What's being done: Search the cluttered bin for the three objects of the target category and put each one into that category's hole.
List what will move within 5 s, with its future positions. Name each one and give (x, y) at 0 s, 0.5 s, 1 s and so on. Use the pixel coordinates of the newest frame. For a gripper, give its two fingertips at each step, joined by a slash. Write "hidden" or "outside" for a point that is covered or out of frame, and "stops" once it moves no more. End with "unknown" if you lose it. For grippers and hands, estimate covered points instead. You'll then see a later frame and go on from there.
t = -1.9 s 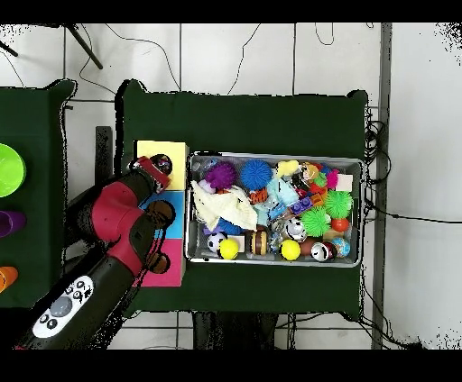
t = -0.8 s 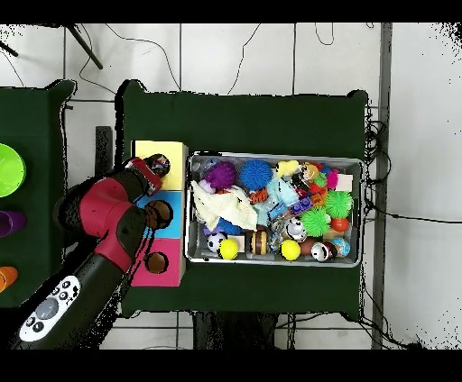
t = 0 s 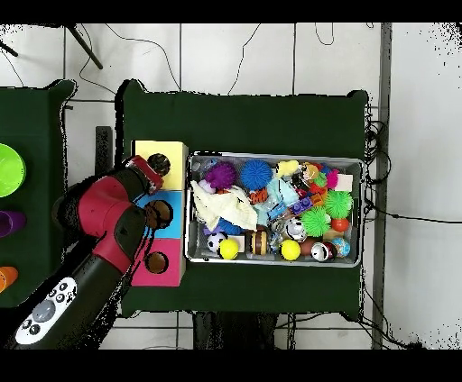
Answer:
gripper: (169, 159)/(169, 159) (169, 158)/(169, 158) (168, 157)/(168, 157) (167, 157)/(167, 157) (158, 159)/(162, 163) (158, 158)/(166, 168) (158, 158)/(166, 168) (159, 159)/(159, 159) stops

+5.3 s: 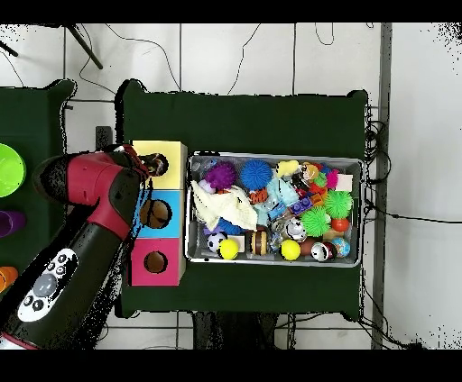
gripper: (156, 160)/(156, 160) (155, 160)/(155, 160) (148, 154)/(148, 154) (142, 150)/(142, 150) (135, 145)/(135, 145) (130, 137)/(130, 137) (122, 138)/(122, 138) (126, 137)/(126, 137) (134, 132)/(134, 132) (136, 134)/(136, 134) (138, 136)/(138, 136)

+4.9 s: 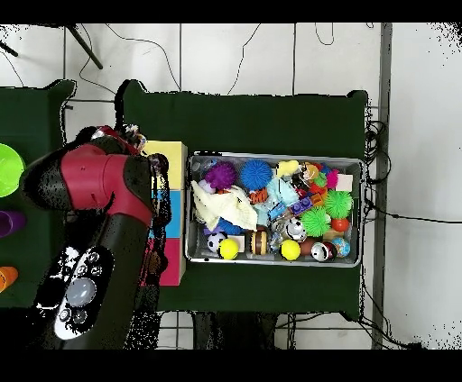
gripper: (137, 136)/(137, 136) (140, 137)/(140, 137) (141, 136)/(141, 136) (145, 137)/(145, 137) (158, 141)/(158, 141) (171, 148)/(171, 148) (167, 151)/(167, 151) (156, 152)/(156, 152) (147, 153)/(147, 153) stops

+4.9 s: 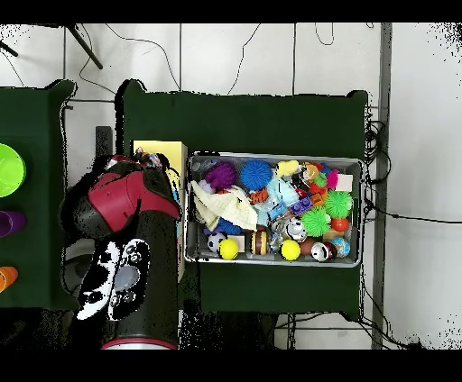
gripper: (147, 155)/(147, 155) (155, 155)/(155, 155) (163, 150)/(163, 150) (165, 147)/(165, 147) (164, 146)/(164, 146) (156, 149)/(156, 149) (157, 155)/(157, 155) (159, 164)/(159, 164) (159, 165)/(159, 165) (161, 166)/(161, 166) (167, 170)/(167, 170)

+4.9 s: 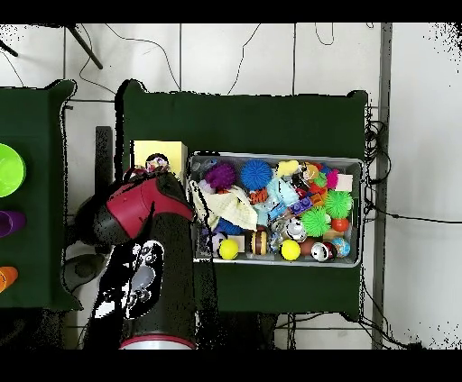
gripper: (166, 169)/(166, 169) (166, 166)/(166, 166) (169, 163)/(169, 163) (168, 160)/(168, 160) (168, 156)/(168, 156) (169, 154)/(169, 154) (168, 154)/(169, 155) (162, 152)/(173, 156) (162, 153)/(173, 156) (161, 154)/(172, 158) (160, 157)/(171, 162)

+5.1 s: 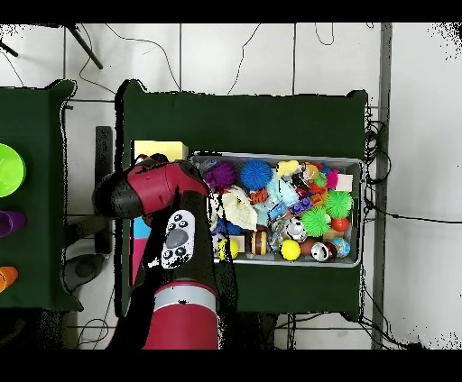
gripper: (160, 157)/(171, 162) (159, 160)/(170, 165) (159, 160)/(170, 166) (159, 161)/(170, 166) (158, 161)/(169, 167) (156, 162)/(167, 169) stops

